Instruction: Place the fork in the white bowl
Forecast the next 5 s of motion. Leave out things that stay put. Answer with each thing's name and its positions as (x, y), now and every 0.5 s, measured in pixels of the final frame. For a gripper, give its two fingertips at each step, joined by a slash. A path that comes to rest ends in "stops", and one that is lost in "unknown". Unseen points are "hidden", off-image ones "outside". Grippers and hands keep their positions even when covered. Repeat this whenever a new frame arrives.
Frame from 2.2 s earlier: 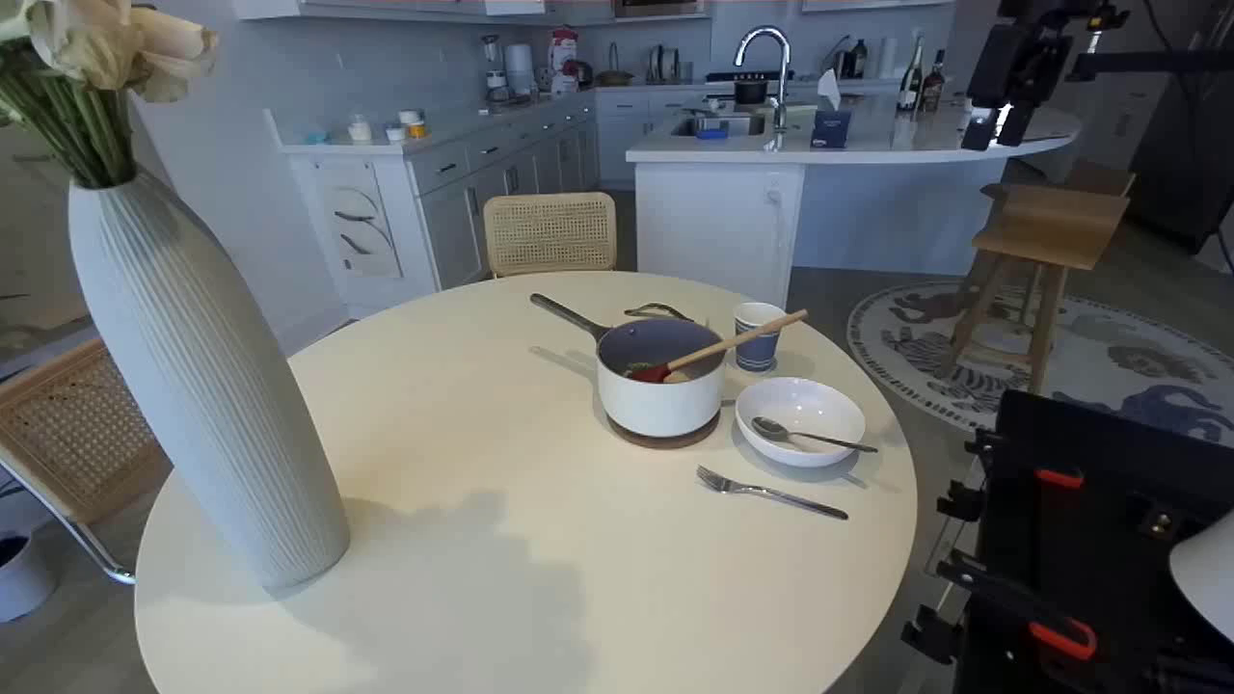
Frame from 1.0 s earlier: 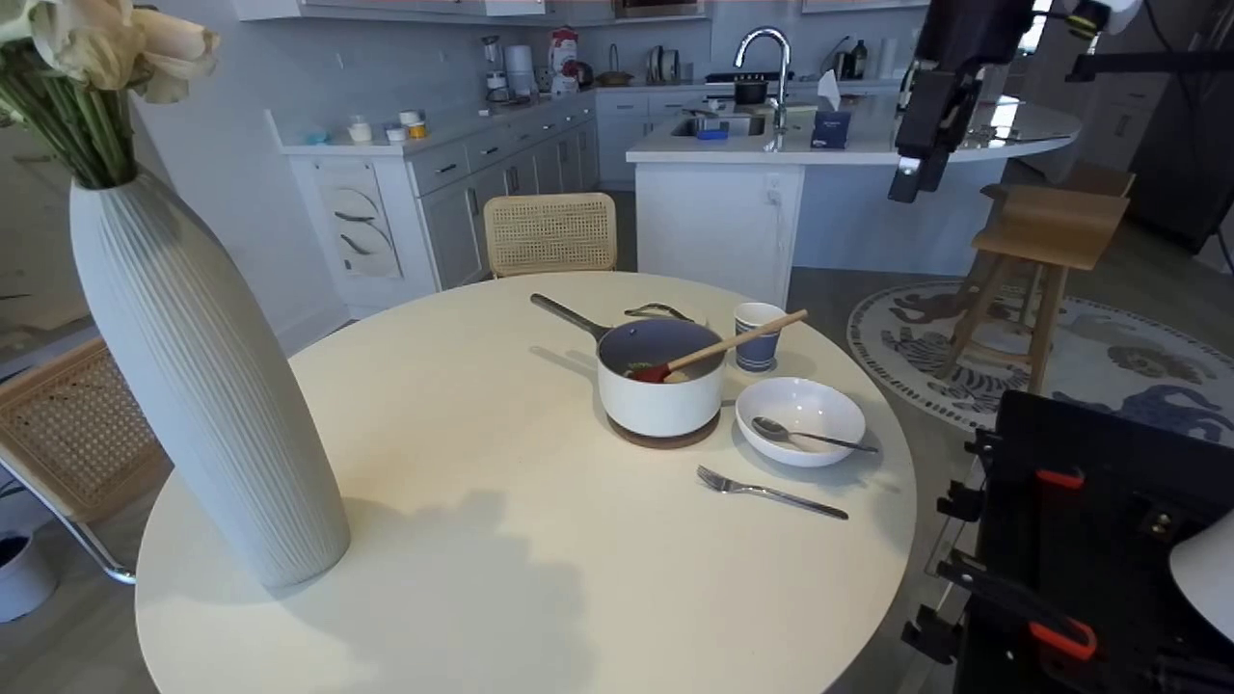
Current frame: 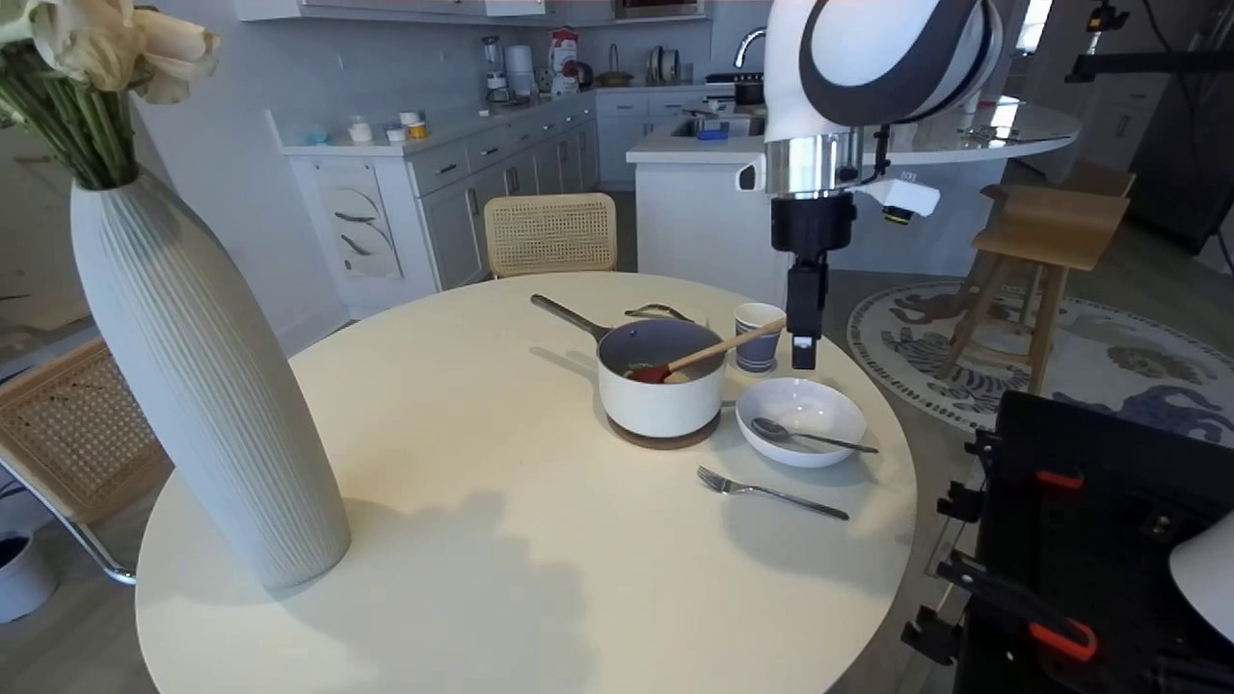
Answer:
gripper: (809, 337)/(804, 365) (789, 376)/(786, 410) (780, 393)/(776, 434) (780, 418)/(776, 462) (773, 437)/(769, 481) (765, 455)/(760, 500) (762, 463)/(754, 510) (760, 466)/(753, 514) (766, 477)/(758, 526) (763, 479)/(754, 526) (759, 493)/(755, 513)

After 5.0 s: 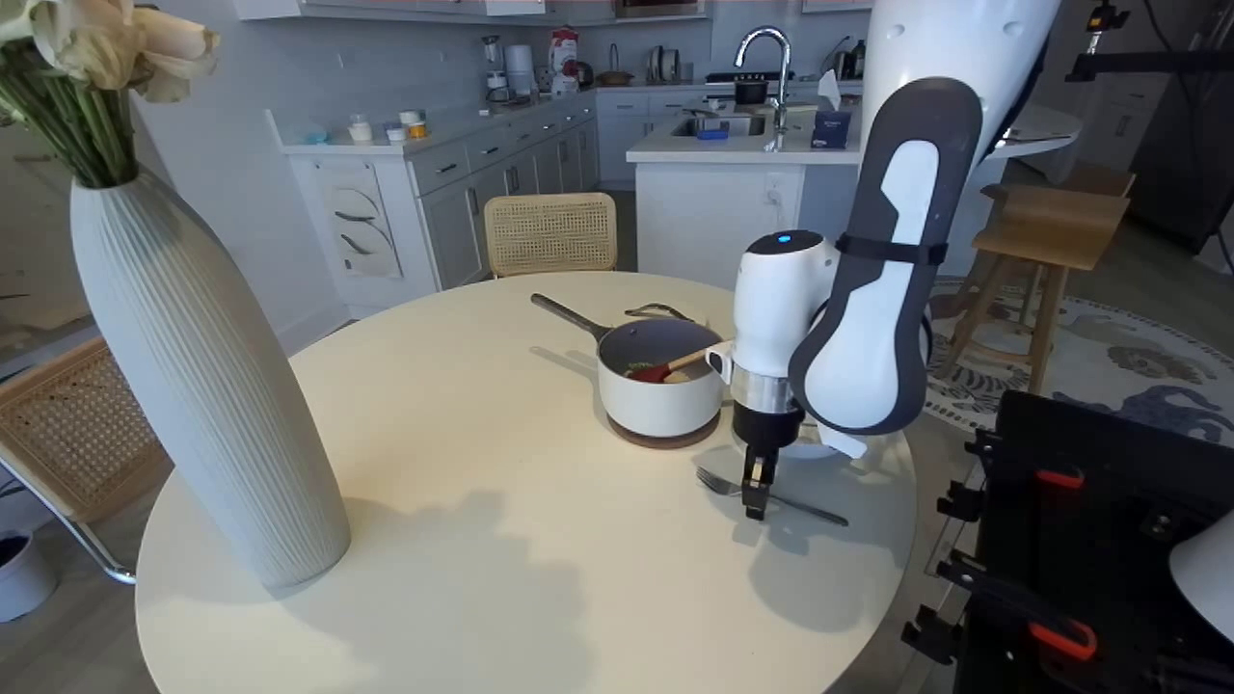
silver fork: (769, 495) (765, 502) (756, 486) (792, 421) (824, 381) (851, 379) (878, 377) (879, 381) (857, 389) (833, 403) (825, 420)
gripper: (759, 493)/(755, 513) (754, 500)/(753, 505) (745, 484)/(744, 489) (755, 417)/(754, 421) (823, 359)/(823, 363) (867, 337)/(867, 341) (889, 375)/(889, 379) (876, 385)/(876, 388) (853, 398)/(852, 402) (818, 409)/(818, 412) (812, 424)/(811, 427)

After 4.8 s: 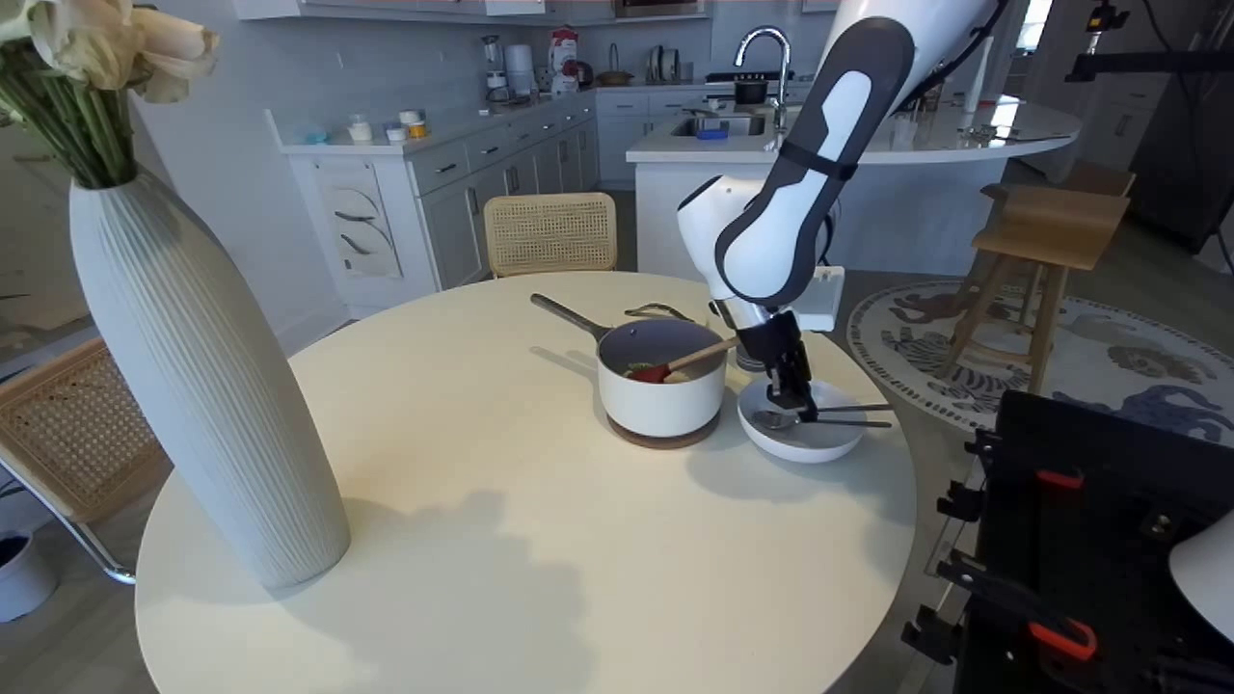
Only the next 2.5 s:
silver fork: (821, 411) (829, 432) stops
gripper: (810, 416)/(809, 419) (815, 437)/(814, 441) (820, 433)/(811, 453) (803, 394)/(784, 432) (804, 365)/(788, 405) (806, 331)/(790, 369)

